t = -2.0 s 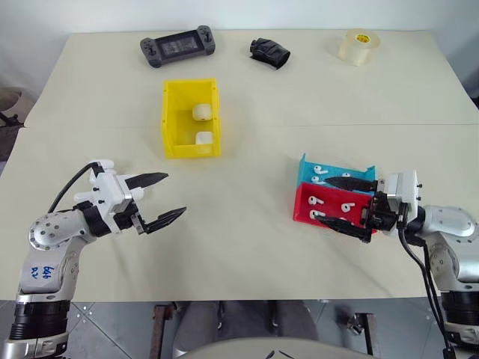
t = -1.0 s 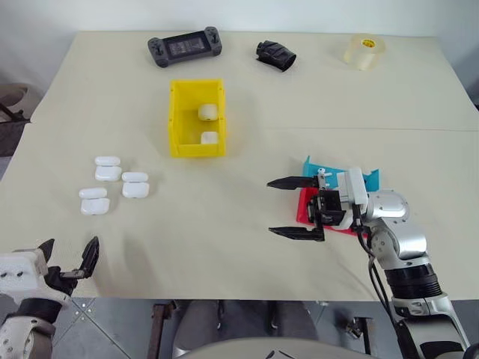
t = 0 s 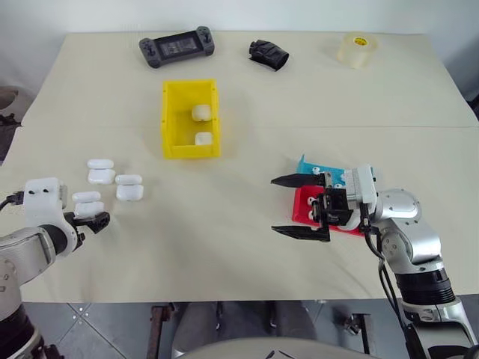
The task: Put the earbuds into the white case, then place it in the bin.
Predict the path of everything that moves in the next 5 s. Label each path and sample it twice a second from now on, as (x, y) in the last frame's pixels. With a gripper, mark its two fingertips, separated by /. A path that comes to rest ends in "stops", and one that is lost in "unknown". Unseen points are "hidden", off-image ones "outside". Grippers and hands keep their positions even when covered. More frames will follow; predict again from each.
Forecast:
white earbud charging case: (88, 204) (85, 208) (82, 218) (135, 201) (205, 197) (259, 207) (277, 208) (289, 214) stops
white earbud: hidden hidden hidden (342, 222) (342, 222) (349, 226) (350, 226) (351, 227) (350, 226) stops
white earbud: (346, 177) (343, 177) (341, 177) (345, 177) hidden (353, 181) stops
left gripper: (73, 214)/(108, 214) (76, 207)/(110, 207) (68, 224)/(102, 223) (123, 194)/(151, 215) (198, 188)/(218, 217) (254, 194)/(269, 229) (273, 193)/(286, 232) (287, 196)/(297, 239) stops
right gripper: (271, 182)/(271, 227) (270, 179)/(270, 225) (270, 177)/(269, 222) (274, 175)/(272, 220) (313, 175)/(305, 220) (376, 197)/(358, 239) (379, 204)/(363, 243) (366, 206)/(352, 242) (359, 213)/(344, 248) (352, 216)/(342, 242) (345, 220)/(340, 234)

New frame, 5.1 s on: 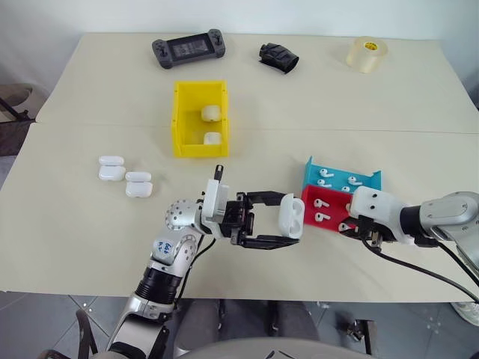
white earbud charging case: (292, 216) (290, 217) (280, 213) (284, 201) (282, 189) (282, 188) (285, 188) (287, 188) (288, 194) (289, 199) (288, 204)
white earbud: (347, 227) (344, 227) (336, 205) (320, 169) (292, 173) (292, 173) (295, 176) (296, 179) (295, 185) (294, 192) (293, 197)
left gripper: (289, 197)/(299, 241) (288, 198)/(299, 242) (275, 195)/(288, 239) (280, 185)/(290, 227) (278, 177)/(288, 216) (278, 176)/(289, 215) (281, 176)/(291, 214) (284, 175)/(294, 214) (285, 180)/(295, 218) (286, 186)/(296, 222) (285, 190)/(296, 227)
right gripper: (344, 221)/(340, 232) (341, 223)/(338, 232) (333, 199)/(329, 211) (318, 160)/(309, 173) (292, 164)/(283, 177) (292, 165)/(283, 177) (295, 169)/(287, 181) (302, 167)/(292, 185) (366, 183)/(344, 206) (409, 190)/(381, 218) (376, 164)/(359, 191)

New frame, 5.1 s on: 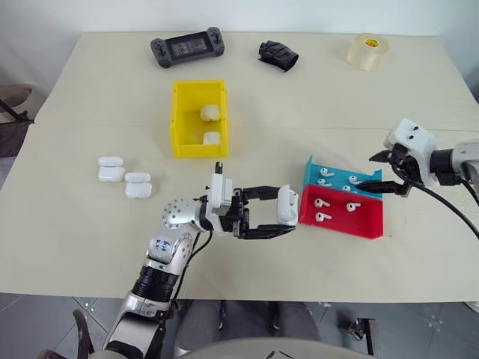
white earbud charging case: (288, 205) (293, 204) (295, 202) (295, 201) (295, 193) (296, 182) (297, 172) (297, 165) (298, 166) (297, 163) (292, 190)
white earbud: (293, 198) (299, 197) (301, 195) (301, 194) (301, 185) (302, 175) (303, 166) (303, 158) (304, 159) (303, 155) hidden
white earbud: (355, 180) (354, 180) (354, 178) (354, 177) (342, 171) (325, 164) (314, 158) (313, 161) (308, 168) (304, 170) hidden
left gripper: (285, 191)/(296, 227) (290, 190)/(301, 226) (293, 189)/(303, 225) (293, 188)/(303, 224) (293, 180)/(303, 215) (293, 171)/(304, 205) (294, 163)/(306, 196) (293, 158)/(307, 189) (294, 159)/(307, 190) (294, 155)/(307, 186) (293, 178)/(297, 210)
right gripper: (369, 159)/(355, 185) (356, 165)/(349, 185) (351, 168)/(348, 182) (350, 172)/(349, 181) (340, 166)/(337, 176) (324, 158)/(318, 168) (314, 153)/(305, 161) (314, 156)/(305, 163) (310, 163)/(301, 170) (311, 169)/(294, 189) (316, 184)/(305, 198)

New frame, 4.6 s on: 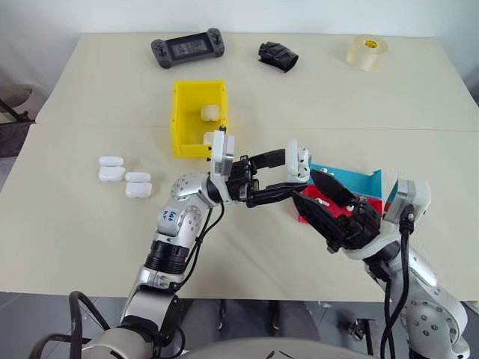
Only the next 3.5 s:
white earbud charging case: (297, 162) (291, 197) (288, 213) (282, 187) (222, 100) (206, 103) (189, 126) (194, 126)
left gripper: (293, 154)/(308, 185) (292, 183)/(294, 216) (291, 196)/(289, 230) (281, 171)/(287, 203) (211, 95)/(236, 111) (195, 87)/(222, 101) (195, 135)/(214, 167) (163, 169)/(179, 204)
right gripper: (311, 171)/(292, 193) (317, 188)/(308, 199) (298, 196)/(294, 202) (306, 205)/(302, 211) (347, 194)/(329, 218) (350, 181)/(326, 212) (347, 182)/(326, 212) (350, 178)/(331, 210)

